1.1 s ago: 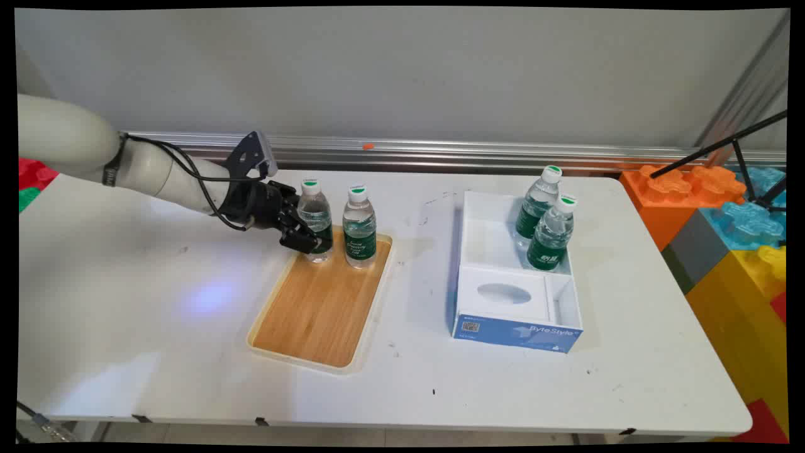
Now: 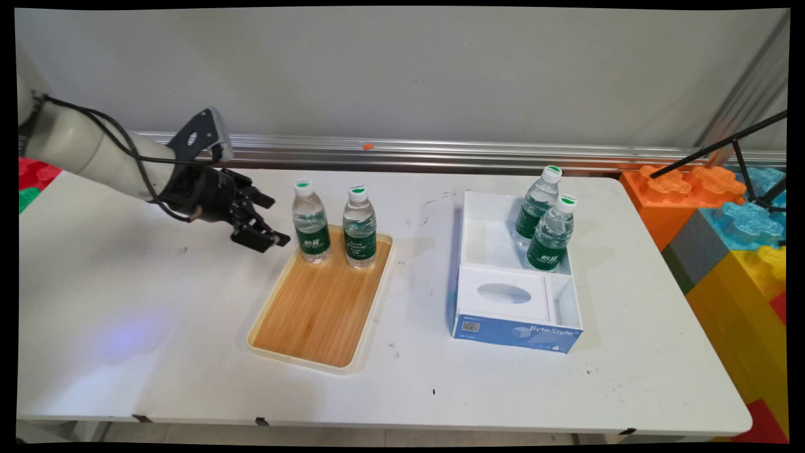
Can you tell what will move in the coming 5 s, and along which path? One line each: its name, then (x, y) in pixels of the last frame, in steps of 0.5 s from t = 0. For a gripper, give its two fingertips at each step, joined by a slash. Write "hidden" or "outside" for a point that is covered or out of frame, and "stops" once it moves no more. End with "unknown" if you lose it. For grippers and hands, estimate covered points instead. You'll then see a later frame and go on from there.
water bottle with green label: (551, 237) (551, 237) (551, 237) (551, 237) (551, 237) (551, 237) (550, 237) (551, 235) (552, 233) (555, 219) (525, 193)
black two-finger gripper: (287, 240)/(272, 203) (325, 247)/(309, 208) (364, 253)/(347, 213) (412, 252)/(394, 214) (487, 240)/(471, 206) (542, 249)/(526, 213) (569, 256)/(552, 220) (577, 254)/(559, 220) (576, 249)/(560, 218) (580, 234)/(565, 203) (546, 209)/(533, 179)

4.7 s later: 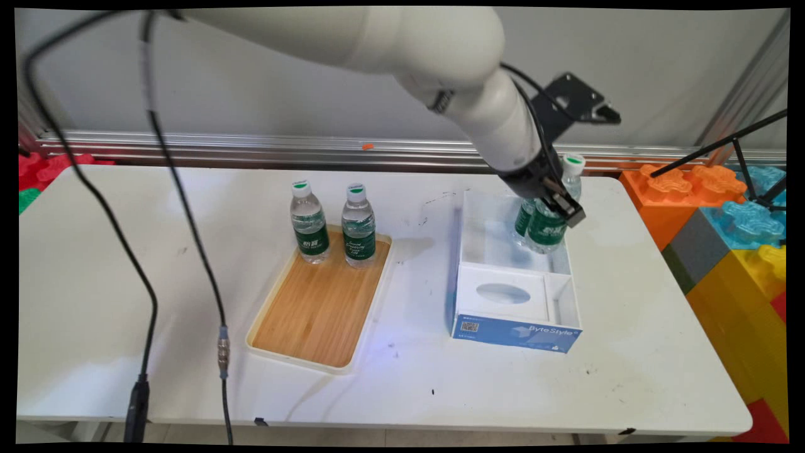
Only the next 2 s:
water bottle with green label: (552, 208) (501, 180) (448, 206) (394, 236) (340, 266)
black two-finger gripper: (577, 221)/(563, 191) (518, 199)/(507, 168) (460, 225)/(449, 193) (401, 255)/(391, 221) (342, 284)/(333, 249)

